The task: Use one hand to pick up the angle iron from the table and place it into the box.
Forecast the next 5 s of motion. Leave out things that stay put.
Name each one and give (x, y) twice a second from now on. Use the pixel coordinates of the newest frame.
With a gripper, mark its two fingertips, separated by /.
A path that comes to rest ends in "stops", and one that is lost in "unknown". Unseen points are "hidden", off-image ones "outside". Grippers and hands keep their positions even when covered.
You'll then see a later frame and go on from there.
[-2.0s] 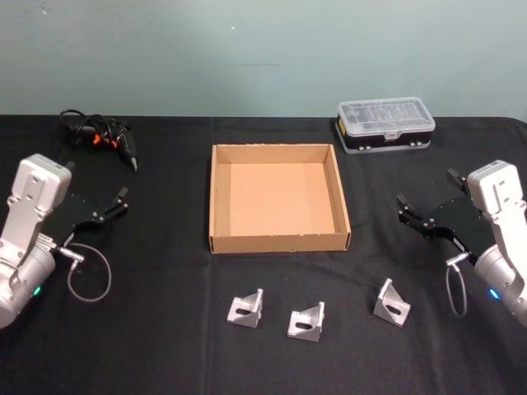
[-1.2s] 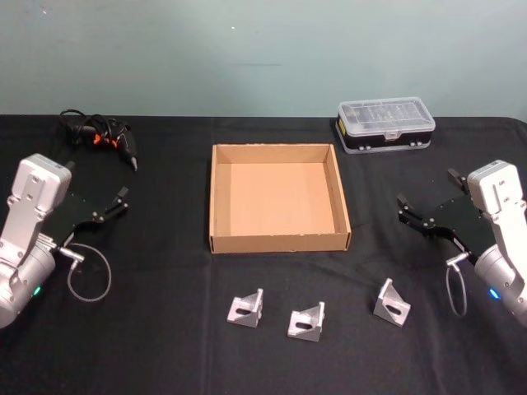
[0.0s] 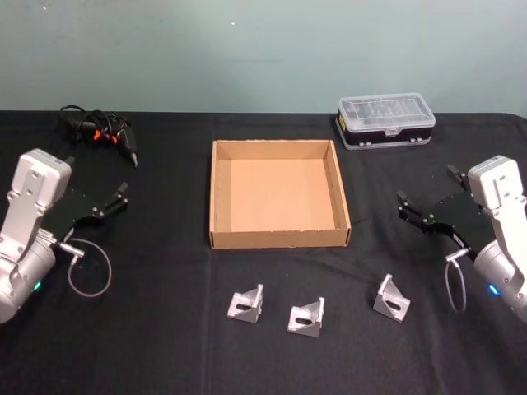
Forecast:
silver metal angle bracket: (392, 302) (392, 302) (392, 302) (392, 302) (392, 302) (392, 302) (392, 302) (392, 302) (392, 302) (392, 300) (392, 269)
robot's right gripper: (402, 197)/(449, 172) (410, 197)/(457, 170) (421, 212)/(465, 174) (412, 270)/(443, 230) (406, 312)/(433, 271) (398, 322)/(424, 281) (383, 315)/(408, 276) (376, 313)/(400, 274) (370, 308)/(393, 272) (374, 303)/(386, 284) (379, 284)/(392, 267)

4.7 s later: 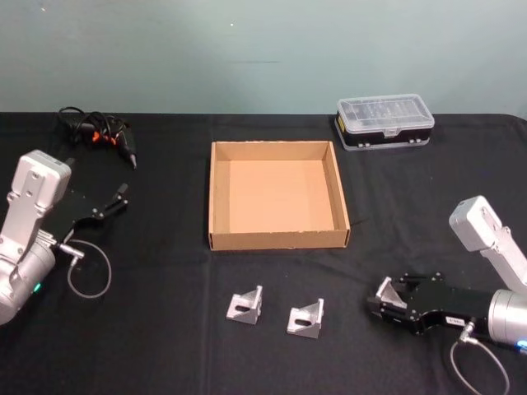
silver metal angle bracket: (392, 299) (391, 249) (368, 216) (329, 192) (310, 185) (308, 190) (310, 199) (310, 210) stops
robot's right gripper: (374, 303)/(385, 286) (381, 260)/(394, 242) (336, 206)/(351, 189) (300, 188)/(314, 173) (292, 195)/(306, 180) (292, 198)/(306, 184) (294, 203)/(312, 185) (295, 195)/(327, 164) (310, 189)/(344, 155) (334, 224)/(367, 182) (339, 300)/(363, 250)

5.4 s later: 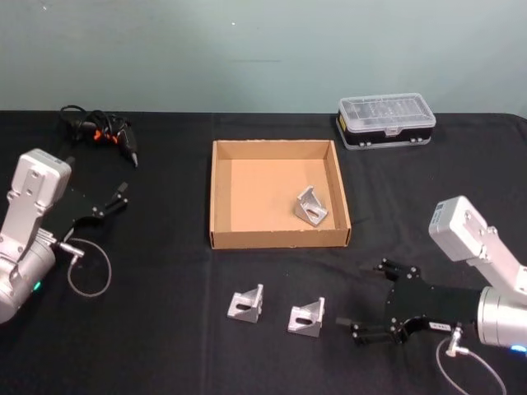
silver metal angle bracket: (307, 322) (307, 322) (307, 322) (307, 322) (307, 322) (308, 306) (311, 267) (314, 228) (281, 193) (263, 197) (261, 211)
robot's right gripper: (343, 325)/(364, 274) (335, 338)/(354, 288) (319, 345)/(337, 294) (306, 343)/(324, 293) (303, 342)/(319, 295) (307, 333)/(316, 308) (312, 317)/(321, 294) (312, 241)/(325, 221) (277, 202)/(291, 184) (259, 203)/(272, 186) (256, 214)/(268, 197)

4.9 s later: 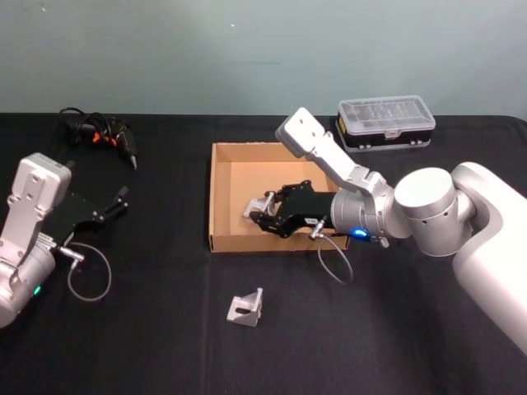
robot's right gripper: (256, 213)/(268, 197) (257, 217)/(274, 193) (258, 208)/(287, 173) (277, 205)/(308, 168) (286, 255)/(314, 210) (272, 315)/(295, 266) (259, 327)/(281, 279) (249, 326)/(271, 278) (244, 324)/(266, 276) (244, 319)/(261, 284) (247, 314)/(258, 291)

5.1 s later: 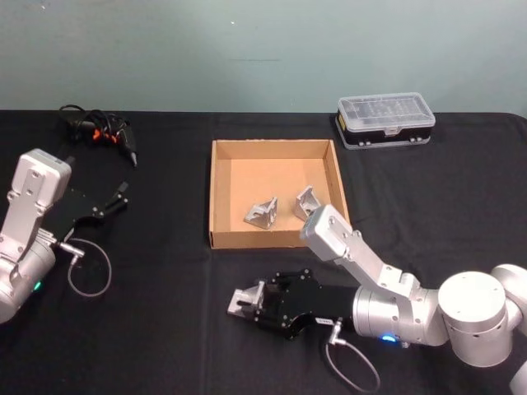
silver metal angle bracket: (247, 301) (283, 231) (303, 184) (294, 168) (285, 169) (282, 175) (279, 183) stops
robot's right gripper: (248, 311)/(259, 289) (274, 252)/(288, 231) (310, 180)/(326, 164) (290, 172)/(306, 157) (278, 170)/(293, 156) (278, 175)/(292, 162) (272, 183)/(295, 162) (273, 179)/(306, 149) (298, 160)/(336, 129) (340, 167)/(383, 133) (364, 182)/(408, 149)

